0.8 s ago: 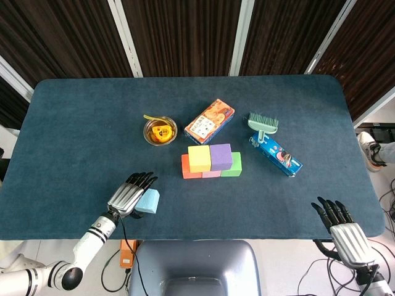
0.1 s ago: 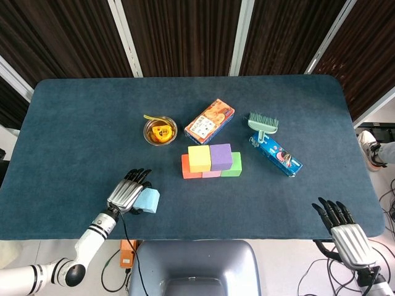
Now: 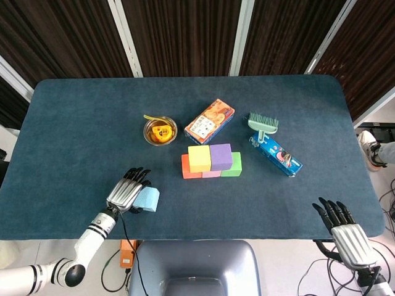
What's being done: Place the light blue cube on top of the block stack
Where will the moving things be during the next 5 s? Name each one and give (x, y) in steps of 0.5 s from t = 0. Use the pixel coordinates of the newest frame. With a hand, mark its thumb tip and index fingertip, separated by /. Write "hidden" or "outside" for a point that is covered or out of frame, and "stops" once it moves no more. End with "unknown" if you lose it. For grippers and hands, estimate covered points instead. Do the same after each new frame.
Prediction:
light blue cube: (146, 199) (148, 181) (177, 146) (206, 144) (212, 146) (212, 147) stops
left hand: (142, 210)/(151, 183) (147, 194)/(148, 163) (177, 160)/(171, 126) (206, 157)/(204, 127) (212, 159)/(212, 128) (212, 160)/(214, 129) (212, 161)/(213, 130) (212, 162)/(213, 132) (213, 162)/(214, 131) (209, 165)/(217, 121) (132, 197)/(133, 152)
right hand: (314, 240)/(313, 203) (315, 240)/(314, 203) (318, 238)/(315, 201) (329, 234)/(328, 197) (331, 235)/(330, 197) (332, 235)/(333, 197) (333, 235)/(334, 197) (333, 234)/(334, 197) stops

